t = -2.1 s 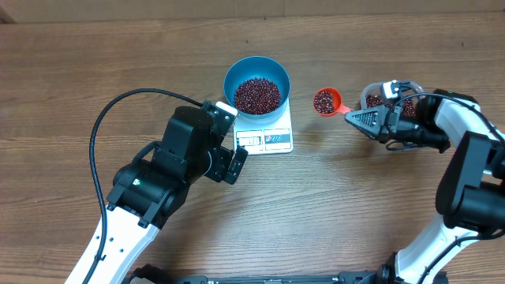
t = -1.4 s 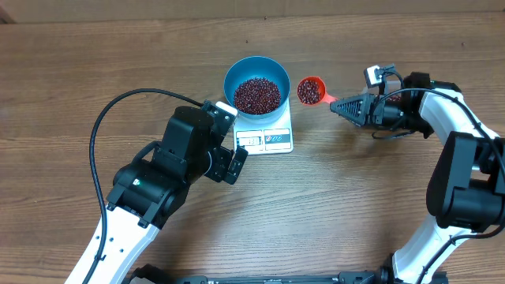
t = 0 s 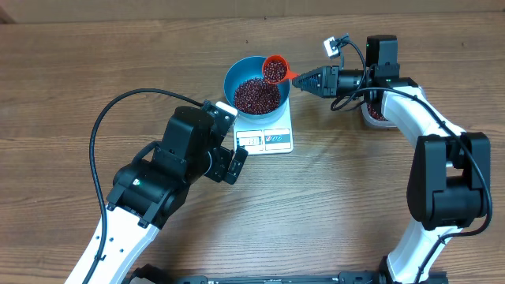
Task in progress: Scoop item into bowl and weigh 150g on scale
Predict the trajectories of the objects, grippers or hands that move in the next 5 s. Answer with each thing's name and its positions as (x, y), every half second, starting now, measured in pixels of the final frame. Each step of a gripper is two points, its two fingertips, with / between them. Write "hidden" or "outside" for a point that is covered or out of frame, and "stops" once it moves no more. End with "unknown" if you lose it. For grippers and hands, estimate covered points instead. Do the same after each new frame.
red scoop with blue handle: (283, 73) (282, 73) (280, 73) (278, 73) (276, 74) (275, 71) (275, 68) (275, 66) (275, 65) (295, 60) (323, 61)
robot's right gripper: (297, 81)/(297, 81) (296, 80)/(296, 80) (291, 81)/(291, 81) (290, 82)/(290, 82) (290, 81)/(290, 81) (290, 81)/(290, 81) (290, 77)/(290, 77) (290, 73)/(290, 73) (290, 73)/(290, 73) (307, 68)/(307, 68) (335, 76)/(335, 76)

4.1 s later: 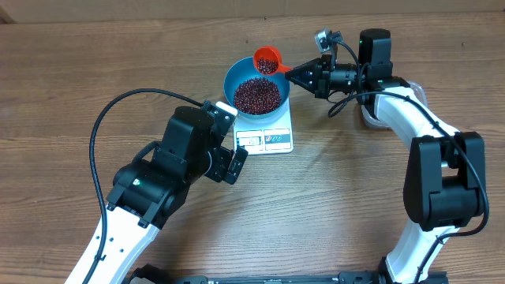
red scoop with blue handle: (275, 65) (300, 58) (329, 62) (359, 67) (379, 76) (396, 85) (403, 93) (407, 97) hidden hidden (293, 38)
robot's right gripper: (290, 73)/(290, 73) (313, 67)/(313, 67) (340, 75)/(340, 75) (363, 75)/(363, 75) (391, 90)/(391, 90) (401, 95)/(401, 95) (405, 105)/(405, 105) (405, 108)/(405, 108) (403, 102)/(403, 102) (401, 91)/(401, 91) (332, 56)/(332, 56)

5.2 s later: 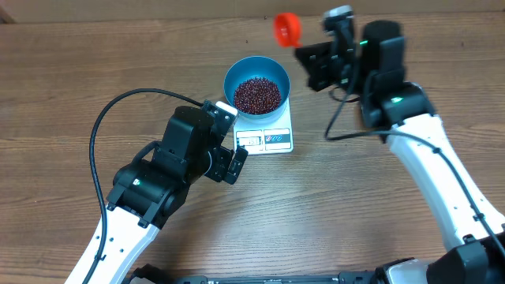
red scoop with blue handle: (293, 38) (280, 56) (270, 72) (269, 83) (272, 85) (265, 93) (269, 87) (268, 81) (267, 74) (271, 75) (275, 78)
robot's right gripper: (295, 53)/(295, 53) (289, 66)/(289, 66) (278, 82)/(278, 82) (278, 91)/(278, 91) (282, 92)/(282, 92) (275, 100)/(275, 100) (285, 91)/(285, 91) (280, 88)/(280, 88) (282, 82)/(282, 82) (285, 82)/(285, 82) (288, 85)/(288, 85)

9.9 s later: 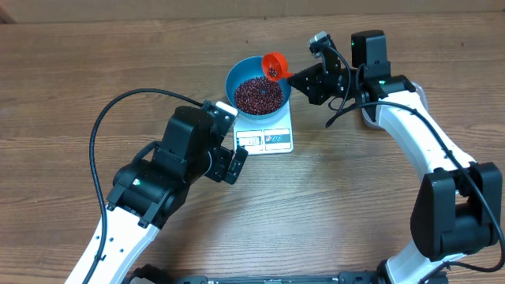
red scoop with blue handle: (282, 72) (301, 65) (366, 74) (420, 78) (426, 84) (431, 84) hidden (388, 117) stops
robot's right gripper: (293, 78)/(293, 78) (314, 74)/(314, 74) (375, 84)/(375, 84) (435, 90)/(435, 90) (426, 96)/(426, 96) (429, 101)/(429, 101) (393, 105)/(393, 105) (367, 110)/(398, 122) (377, 125)/(414, 135) (389, 118)/(430, 128) (405, 112)/(451, 123)

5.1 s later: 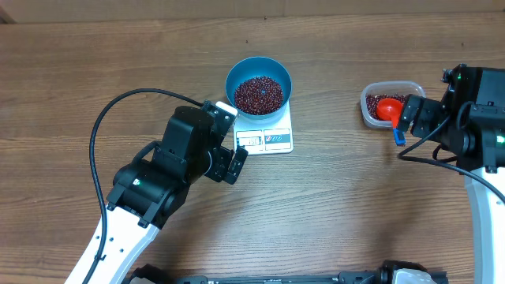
robot's left gripper: (202, 130)/(242, 150) (202, 130)/(242, 150) (206, 132)/(246, 148) (246, 159)/(284, 157) (238, 159)/(277, 156) (229, 167)/(268, 163) (229, 167)/(268, 163) (223, 158)/(262, 153) (227, 149)/(266, 147) stops

